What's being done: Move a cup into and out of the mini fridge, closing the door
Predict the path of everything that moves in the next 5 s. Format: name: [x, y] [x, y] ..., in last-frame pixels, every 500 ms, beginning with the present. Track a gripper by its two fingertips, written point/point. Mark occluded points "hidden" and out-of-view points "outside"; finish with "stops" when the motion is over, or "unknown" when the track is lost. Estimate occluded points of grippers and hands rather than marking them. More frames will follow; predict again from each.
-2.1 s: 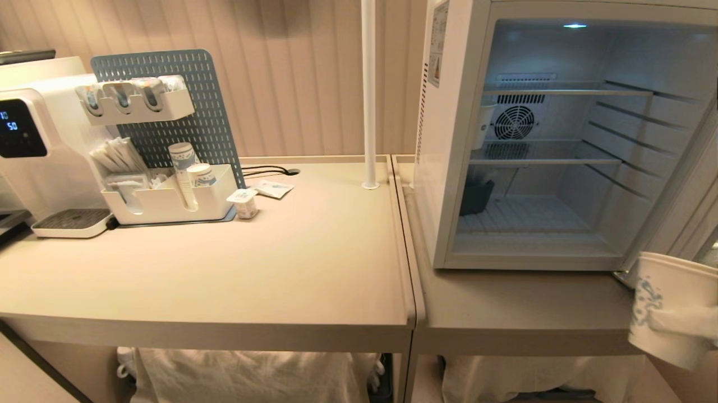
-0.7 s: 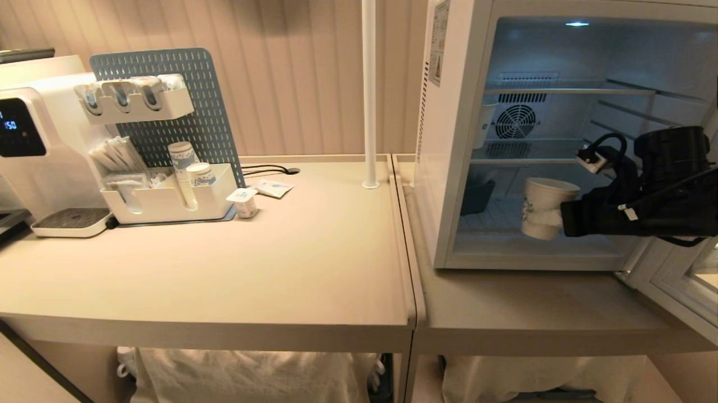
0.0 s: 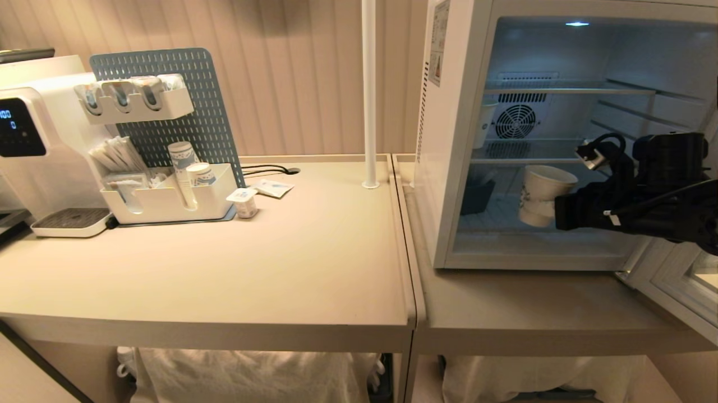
white paper cup: [545, 196] [534, 197] [524, 199] stops
robot's right gripper: [522, 204]/[542, 199] [513, 203]/[532, 199] [505, 205]/[523, 201] [504, 205]/[525, 200] [500, 208]/[531, 201] [511, 211]/[549, 205] [557, 226]/[583, 224] [659, 260]/[660, 260] outside outside outside

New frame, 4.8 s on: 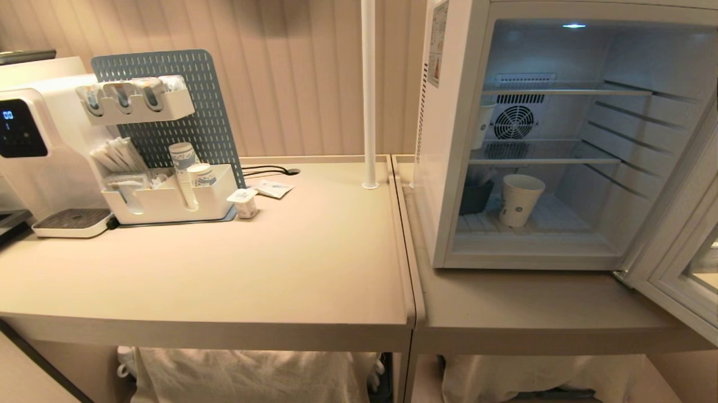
white paper cup: [522, 200] [522, 200] [514, 195] [496, 182] [478, 169] [469, 163] [464, 162] [434, 163] [403, 164] [370, 164] [371, 163]
glass mini fridge door: [693, 244] [693, 244] [689, 231] [678, 199] [666, 167] [659, 154] [655, 154] [633, 156] [605, 156] [572, 154] [572, 154]

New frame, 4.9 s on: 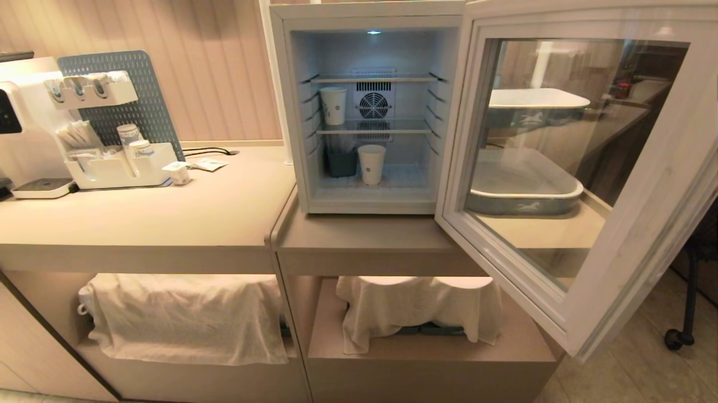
glass mini fridge door: [572, 154] [572, 154] [572, 154] [572, 154] [571, 154] [567, 156] [555, 161] [532, 165] [494, 165] [439, 156] [393, 144]
robot's right gripper: outside outside outside outside outside [681, 123]/[683, 124] [633, 104]/[635, 105] [597, 84]/[599, 85] [564, 27]/[566, 29] [488, 37]/[489, 39] [403, 50]/[405, 51]

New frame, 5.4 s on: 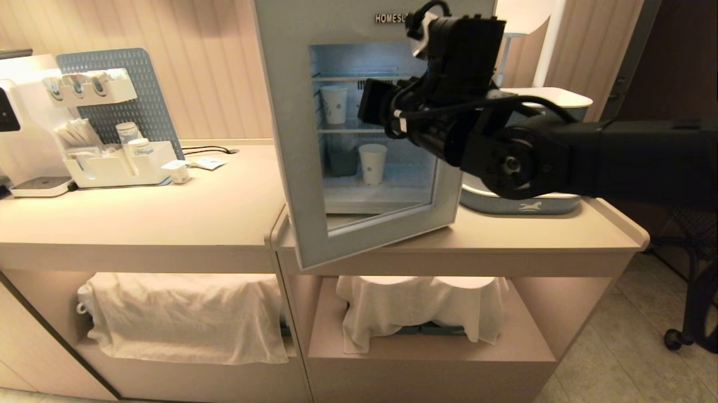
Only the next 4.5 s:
glass mini fridge door: [368, 129] [374, 118] stops
robot's right gripper: [370, 90]/[372, 90] [388, 129]/[390, 129] [401, 118]/[402, 118] [462, 138]/[464, 138] [670, 249]/[673, 249] outside outside stops

